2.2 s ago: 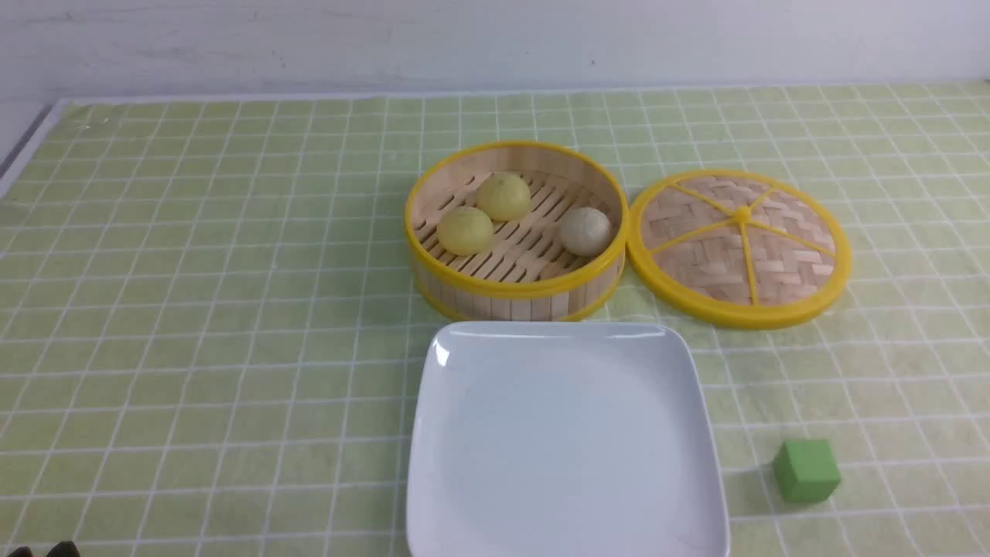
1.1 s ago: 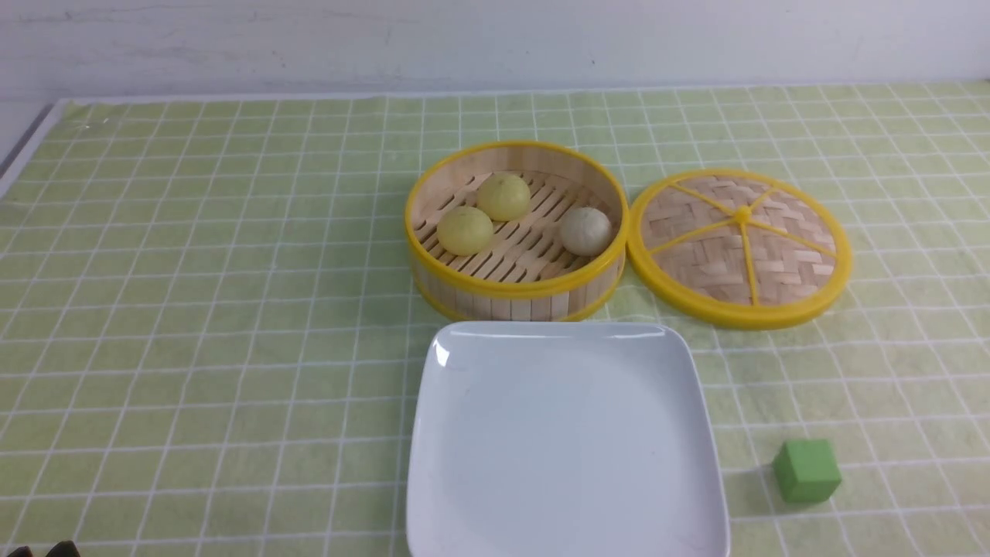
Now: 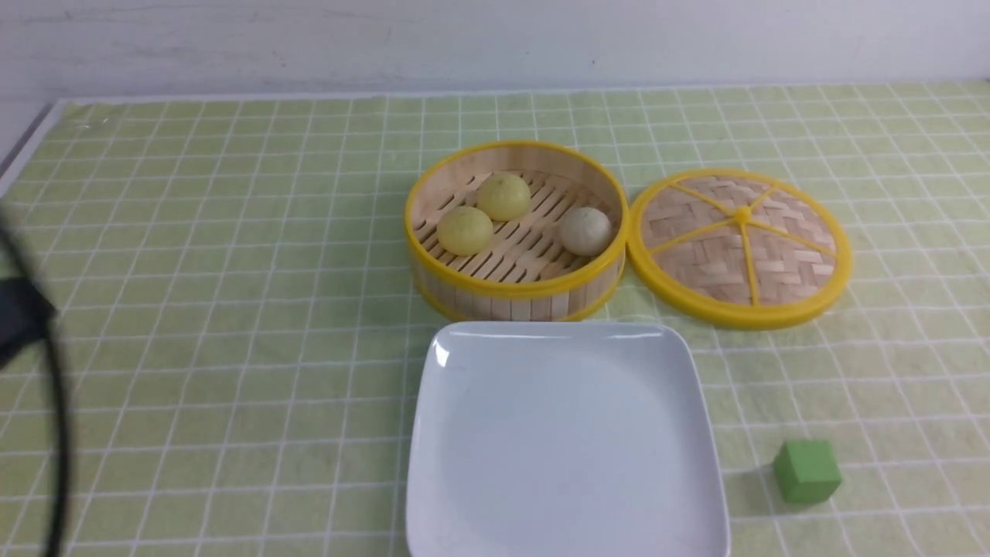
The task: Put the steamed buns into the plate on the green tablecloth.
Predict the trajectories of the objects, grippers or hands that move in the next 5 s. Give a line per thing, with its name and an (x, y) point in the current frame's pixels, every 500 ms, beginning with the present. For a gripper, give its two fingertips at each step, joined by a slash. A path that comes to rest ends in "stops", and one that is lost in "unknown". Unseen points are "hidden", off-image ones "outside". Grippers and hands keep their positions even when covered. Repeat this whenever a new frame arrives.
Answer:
white steamed bun: (585, 231) (585, 231) (585, 231) (596, 253) (625, 309) (654, 366) (664, 401) (661, 421) stops
robot's left gripper: (27, 298)/(27, 297) (174, 421)/(175, 421) (169, 412)/(183, 408) (157, 414)/(196, 403) (157, 415)/(195, 405) (156, 423)/(195, 413) (156, 427)/(194, 416) (143, 428)/(182, 419) (144, 414)/(176, 407) (238, 352)/(239, 352) (423, 225)/(441, 224)
robot's right gripper: outside (781, 412)/(782, 412) (610, 231)/(629, 224) (571, 218)/(599, 206) (590, 186)/(592, 184) (702, 192)/(705, 190) (627, 400)/(642, 396) (626, 370)/(675, 343) (965, 369)/(986, 348) outside outside

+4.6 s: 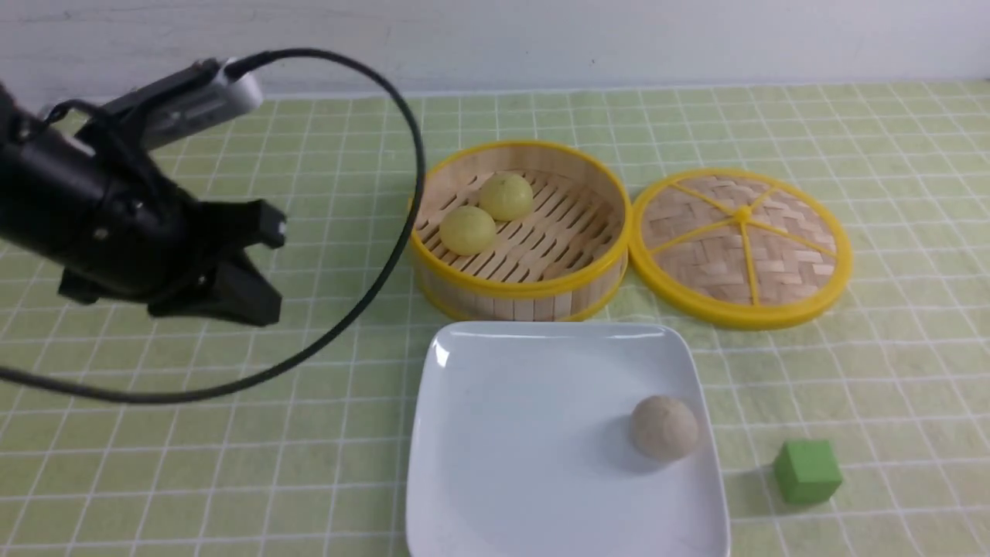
yellow steamed bun: (466, 231) (466, 231) (464, 233) hidden (385, 50) (461, 413) (487, 458) stops
yellow steamed bun: (504, 197) (504, 197) (504, 197) (504, 197) (504, 197) (504, 197) (504, 197) (504, 197) (502, 194) (493, 179) (500, 135)
robot's left gripper: (271, 319)/(271, 319) (435, 223)/(468, 223) (438, 238)/(486, 246) (485, 235)/(487, 235) (394, 8)/(397, 9) (453, 418)/(459, 418) (470, 369)/(524, 368) (495, 152)/(497, 151) (470, 191)/(517, 182) (477, 223)/(507, 221) (483, 116)/(485, 115)

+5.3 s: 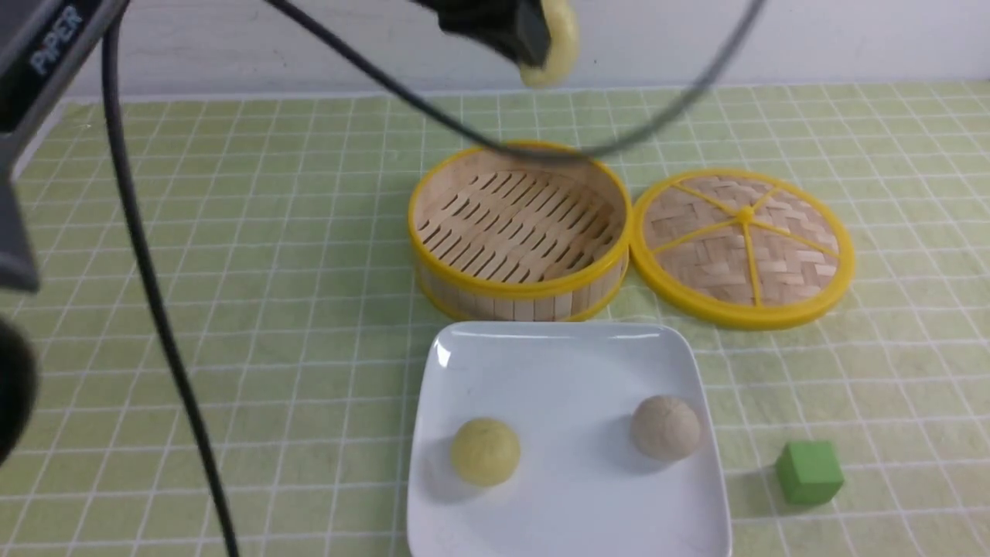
yellow steamed bun: (543, 40) (497, 310) (485, 366) stops
robot's left gripper: (529, 56)/(531, 56) (484, 373)/(486, 373) (473, 382)/(506, 387) (437, 318)/(503, 334) (469, 320)/(469, 320) (464, 318)/(465, 318) (413, 168)/(415, 168) outside outside outside outside

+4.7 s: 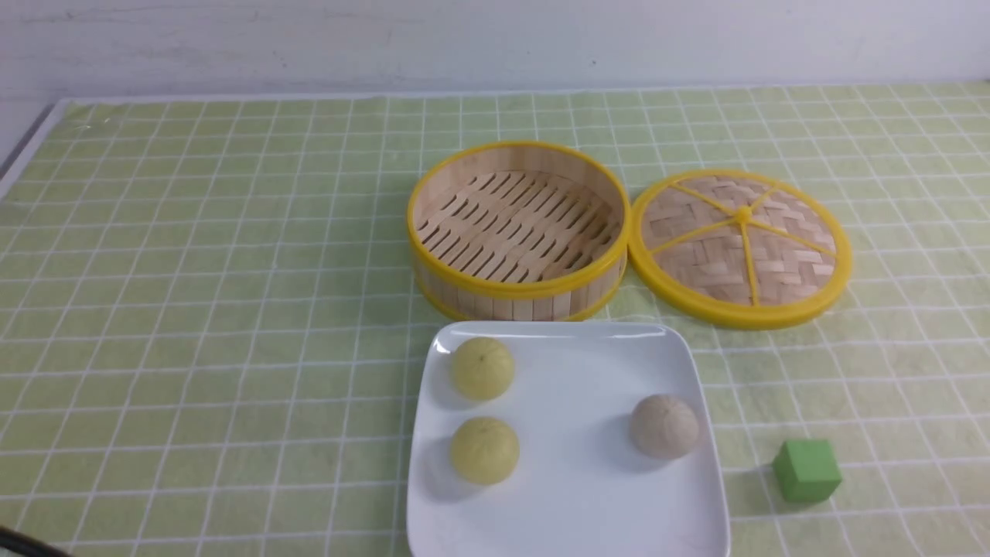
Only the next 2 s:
robot's left gripper: outside (99, 489)/(102, 489) (152, 441)/(156, 442) (87, 499)/(95, 500) outside

